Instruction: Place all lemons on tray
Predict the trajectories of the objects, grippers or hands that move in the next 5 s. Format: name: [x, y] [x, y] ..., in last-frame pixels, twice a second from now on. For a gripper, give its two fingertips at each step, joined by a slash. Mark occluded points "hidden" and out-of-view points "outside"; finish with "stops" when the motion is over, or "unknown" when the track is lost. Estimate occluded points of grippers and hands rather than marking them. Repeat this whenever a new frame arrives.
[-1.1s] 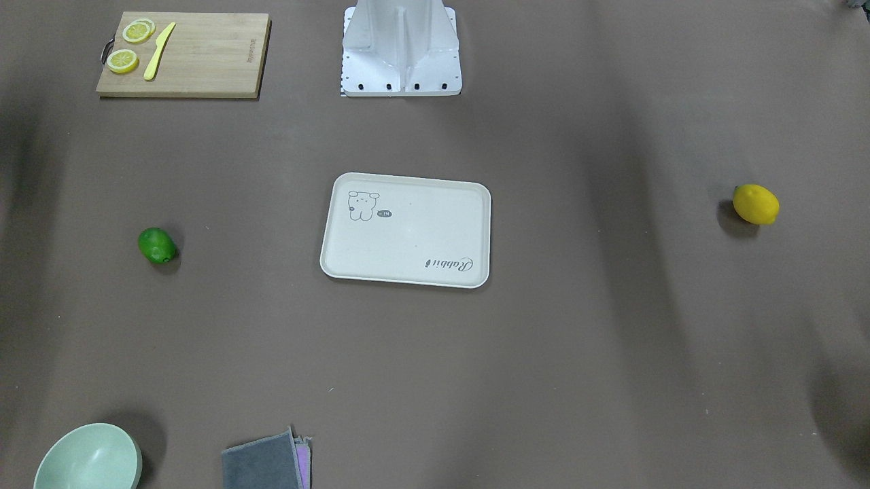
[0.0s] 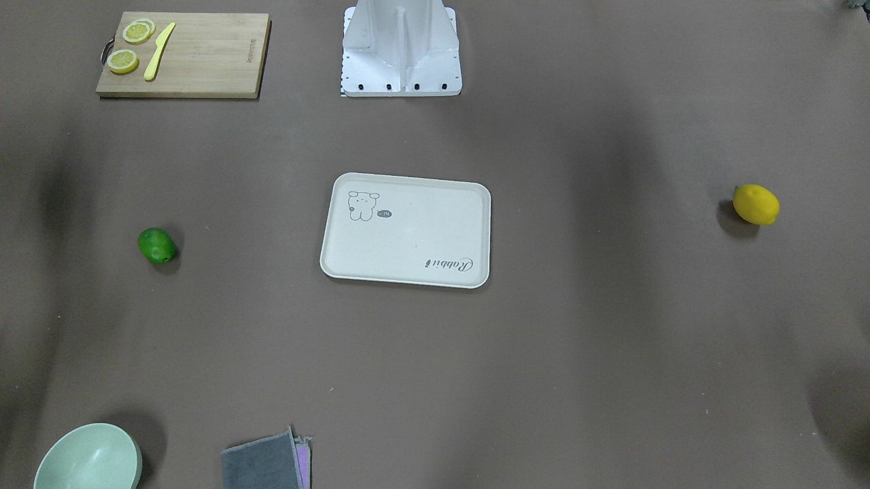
green lime: [158, 246] [158, 246] [158, 246] [158, 246] [158, 246] [158, 246] [170, 248] [187, 249] [248, 239] [309, 230] [342, 228]
yellow lemon: [756, 205] [756, 205] [756, 205] [756, 205] [756, 205] [756, 205] [755, 204] [752, 204] [730, 210] [709, 215] [671, 218]
robot's left gripper: outside outside outside/[831, 198] [827, 187]/[785, 194] [804, 192]/[764, 201] [796, 198]/[757, 207] [785, 201]/[751, 210] [776, 203]/[750, 209] [768, 201]/[742, 207] [741, 208]/[713, 215] [705, 223]/[673, 232]
robot's right gripper: outside [119, 252]/[65, 264] [173, 249]/[122, 262] [184, 249]/[135, 262] [181, 253]/[135, 264] [175, 256]/[146, 263] [174, 260]/[145, 267] [211, 257]/[182, 263] [276, 245]/[247, 248] [331, 236]/[302, 240] [371, 236]/[343, 241]

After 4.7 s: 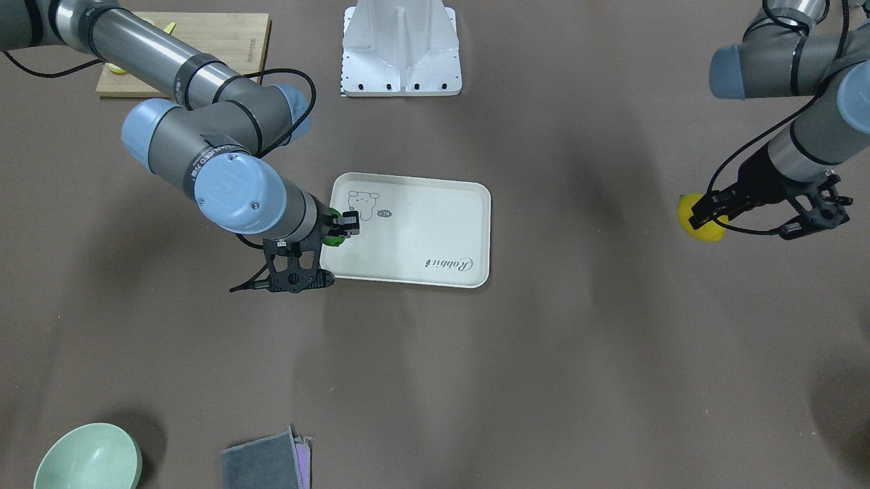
green lime: [330, 227] [348, 229] [366, 232] stops
yellow lemon: [701, 217] [655, 218] [608, 219] [552, 211] [495, 201] [481, 212] [473, 225] [468, 235] stops
robot's left gripper: [728, 216]/[699, 224] [693, 223]/[659, 232] [643, 220]/[608, 228] [564, 211]/[529, 217] [516, 198]/[480, 205] [491, 208]/[457, 213] [489, 232]/[457, 237] [489, 233]/[454, 239] [503, 232]/[456, 239] [602, 244]/[552, 250] [730, 241]/[678, 247]
robot's right gripper: [348, 236]/[319, 240] [377, 235]/[349, 241] [380, 239]/[336, 247] [325, 274]/[274, 279] [243, 295]/[191, 306] [177, 270]/[126, 288] [117, 238]/[66, 257] [26, 237]/outside outside outside outside

